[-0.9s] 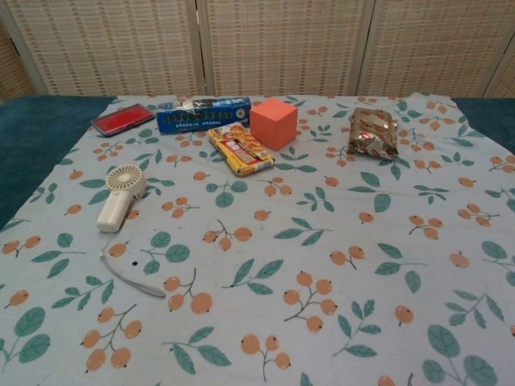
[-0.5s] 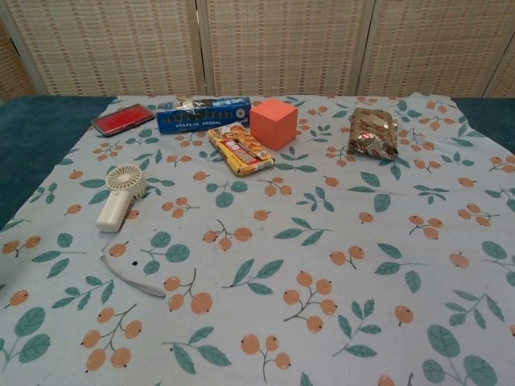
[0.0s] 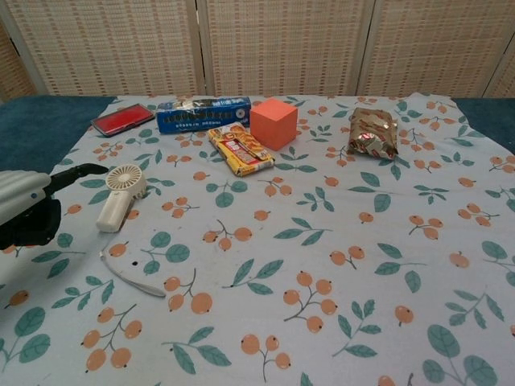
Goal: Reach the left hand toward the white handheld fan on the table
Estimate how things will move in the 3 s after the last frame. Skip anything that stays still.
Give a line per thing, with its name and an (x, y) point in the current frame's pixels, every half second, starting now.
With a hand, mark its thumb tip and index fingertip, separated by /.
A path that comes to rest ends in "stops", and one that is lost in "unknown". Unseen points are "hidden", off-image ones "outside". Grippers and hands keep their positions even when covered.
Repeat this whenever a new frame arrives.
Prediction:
robot hand: (55, 217)/(107, 170) (66, 228)/(115, 187) (69, 231)/(117, 190) (69, 230)/(117, 190) (70, 232)/(118, 191) stops

